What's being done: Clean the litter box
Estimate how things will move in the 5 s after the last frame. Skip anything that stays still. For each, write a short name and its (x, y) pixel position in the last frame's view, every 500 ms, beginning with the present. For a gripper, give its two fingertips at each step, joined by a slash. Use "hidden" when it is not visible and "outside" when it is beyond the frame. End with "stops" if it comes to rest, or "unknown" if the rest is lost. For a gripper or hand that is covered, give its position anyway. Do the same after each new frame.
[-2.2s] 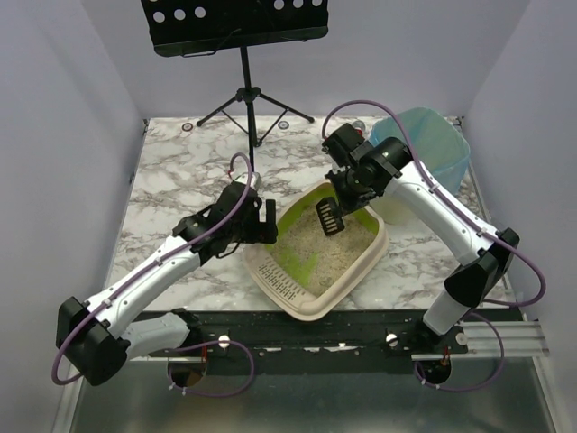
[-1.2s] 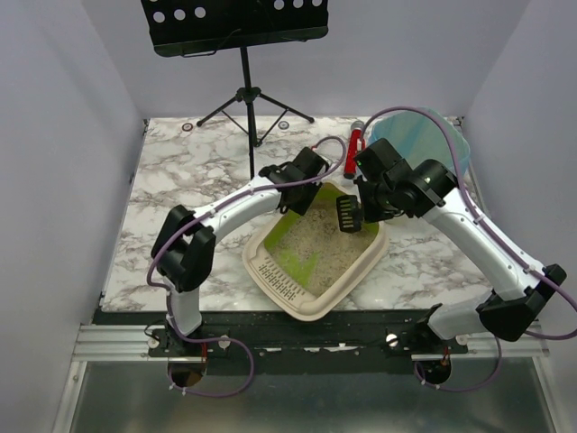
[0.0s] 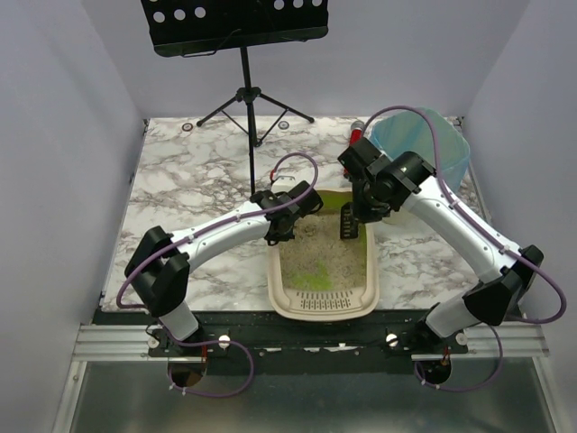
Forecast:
beige and green litter box: (324, 253) (325, 254) (325, 254) (323, 249) (321, 243) (321, 243) (321, 243) (320, 243) (315, 245) (309, 251) (305, 252)
black slotted litter scoop: (352, 216) (356, 235) (340, 236) (325, 231) (318, 228) (317, 227) (320, 228) (324, 228) (327, 223) (325, 223) (320, 230)
robot's left gripper: (274, 235)/(276, 235) (273, 236)/(276, 236) (274, 237)/(276, 237) (271, 235)/(274, 235) (269, 233)/(272, 233) (269, 233)/(271, 233) (268, 232)/(270, 232) (267, 232)/(270, 232) (264, 232)/(267, 232) (259, 234)/(262, 234) (254, 234)/(257, 234)
robot's right gripper: (358, 222)/(362, 222) (363, 239)/(366, 240) (349, 240)/(352, 241) (329, 235)/(331, 237) (326, 236)/(328, 237) (325, 236)/(327, 237) (331, 239)/(332, 240) (336, 242)/(337, 243) (342, 240)/(343, 241) (342, 242)/(343, 243) (341, 249)/(341, 251)

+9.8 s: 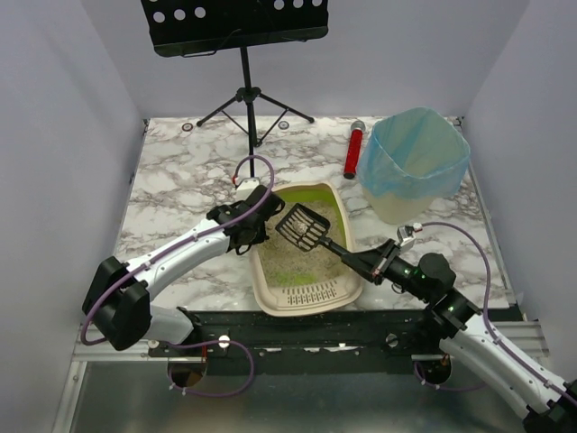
black slotted litter scoop: (319, 237) (323, 238) (321, 242) (326, 238) (325, 236) (323, 233) (323, 237) (324, 238) (324, 223) (356, 182) (421, 147)
small litter clump: (301, 228) (306, 227) (301, 232) (307, 229) (303, 230) (297, 230) (297, 234) (297, 235) (293, 217) (326, 169) (405, 133)
robot's right gripper: (342, 257)/(342, 259) (347, 258)/(348, 259) (344, 260)/(345, 261) (348, 257)/(349, 258) (345, 256)/(346, 257) (343, 253)/(344, 254) (350, 242)/(351, 243) (349, 248)/(350, 249) (342, 257)/(343, 258) (367, 204)/(367, 205) (433, 165)/(434, 167)

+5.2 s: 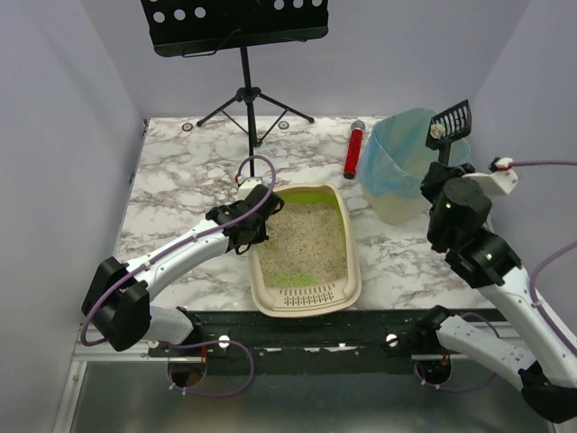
beige and green litter box: (304, 250) (303, 251) (303, 251) (303, 252) (303, 250) (304, 248) (305, 245) (301, 241) (299, 238) (300, 236) (306, 240)
black slotted litter scoop: (446, 142) (444, 131) (421, 142) (393, 157) (348, 190) (324, 215) (300, 240) (283, 230) (279, 226) (280, 224) (290, 230)
robot's right gripper: (436, 164)/(438, 166) (429, 167)/(433, 167) (446, 158)/(450, 159) (427, 171)/(431, 172) (347, 246)/(349, 246) (341, 260)/(343, 261) (317, 254)/(319, 256) (294, 236)/(295, 238) (290, 235)/(291, 237) (294, 237)/(295, 238) (304, 241)/(305, 243)

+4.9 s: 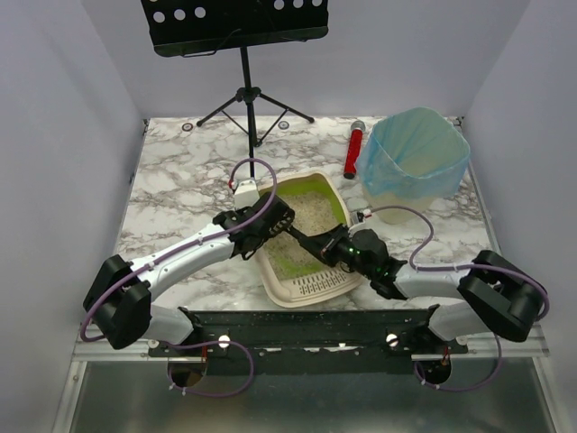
beige and green litter box: (304, 239) (317, 243) (322, 242) (318, 243) (316, 244) stops
black slotted litter scoop: (288, 228) (301, 235) (307, 234) (310, 230) (314, 225) (321, 230) (329, 228) (331, 228) (331, 229) (330, 231) (325, 235)
robot's left gripper: (255, 231)/(257, 231) (264, 232)/(266, 231) stops
robot's right gripper: (301, 240)/(302, 242) (314, 247)/(314, 249) (318, 246)/(319, 248) (312, 238)/(313, 240) (320, 236)/(321, 238) (334, 249)/(335, 250) (349, 246)/(349, 247) (350, 247)/(349, 248) (347, 248)/(346, 249) (349, 252)/(349, 253) (345, 254)/(346, 256)

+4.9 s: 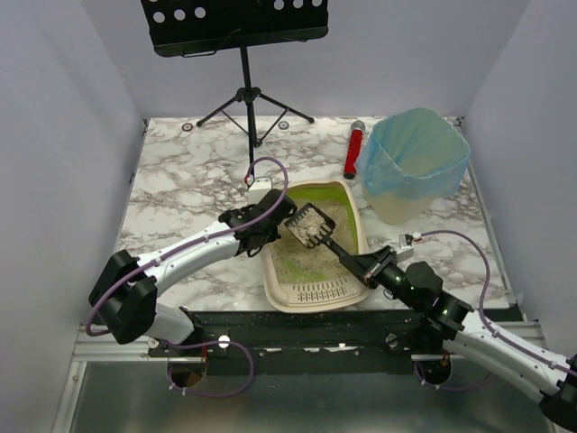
black slotted litter scoop: (324, 237) (327, 230) (328, 232) (325, 240) (327, 243) (327, 234) (327, 230) (328, 234) (330, 225) (329, 227) (331, 233)

